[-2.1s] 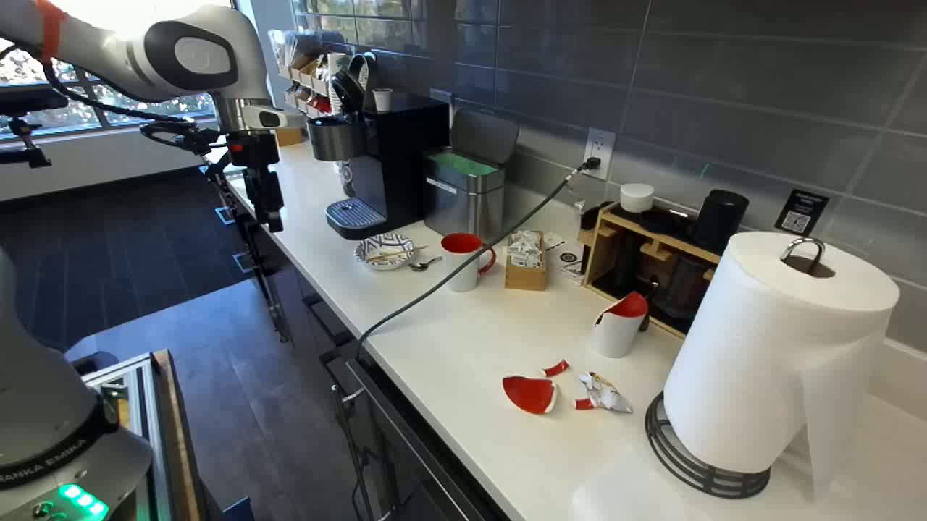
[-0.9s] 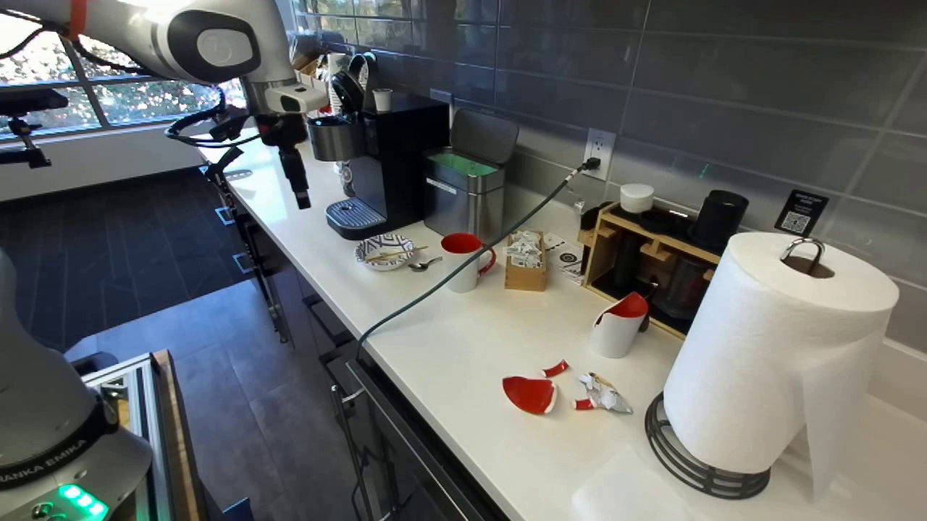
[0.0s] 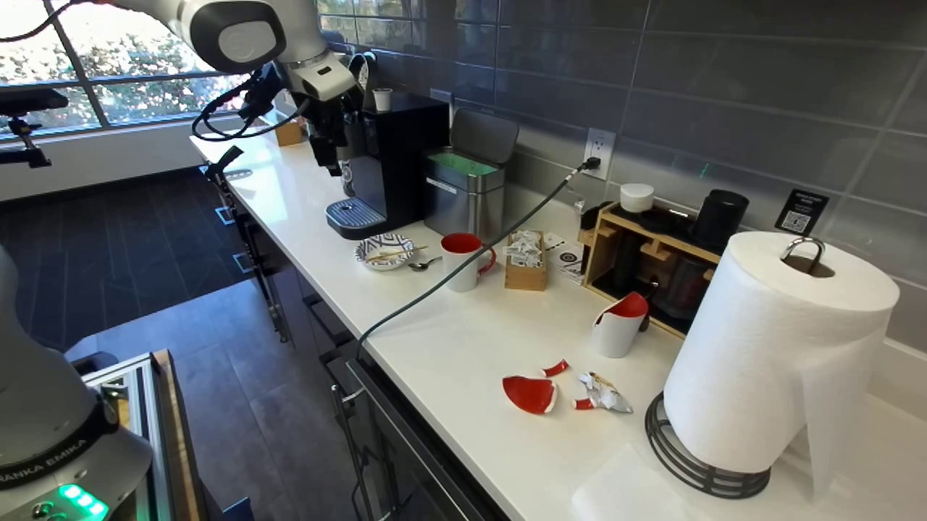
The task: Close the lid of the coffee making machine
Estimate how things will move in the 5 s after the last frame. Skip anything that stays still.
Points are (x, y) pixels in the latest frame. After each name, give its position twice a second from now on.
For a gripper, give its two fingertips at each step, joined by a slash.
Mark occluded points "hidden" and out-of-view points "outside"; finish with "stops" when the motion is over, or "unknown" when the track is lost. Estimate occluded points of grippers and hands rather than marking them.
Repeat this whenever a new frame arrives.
gripper: (338, 175)/(344, 148) (359, 152)/(356, 117) (366, 137)/(353, 105) (385, 121)/(368, 88) (394, 68)/(367, 38) (402, 55)/(367, 30) (414, 89)/(381, 68) (410, 77)/(375, 58) (398, 63)/(363, 48) (389, 69)/(353, 60) (382, 61)/(345, 55)

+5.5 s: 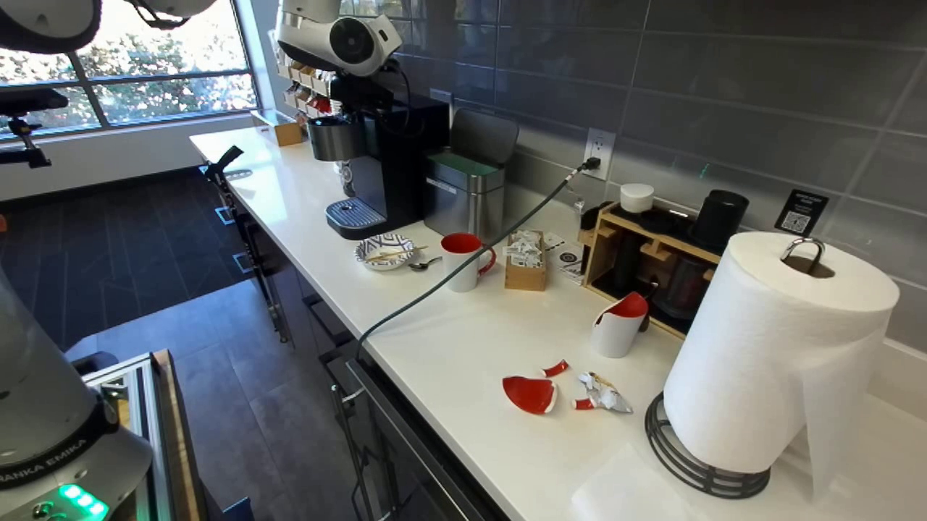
coffee machine lid: (352, 84) (352, 84) (352, 84) (352, 84) (351, 85) (350, 86) (346, 91) (341, 101) (339, 107) stops
gripper: (385, 68)/(350, 60) (390, 73)/(356, 64) (389, 75)/(356, 64) (377, 69)/(344, 54) (373, 71)/(341, 53) (360, 70)/(328, 50) (344, 84)/(312, 61) (334, 101)/(303, 75) (340, 103)/(310, 76) (349, 96)/(314, 70) (363, 123)/(332, 100)

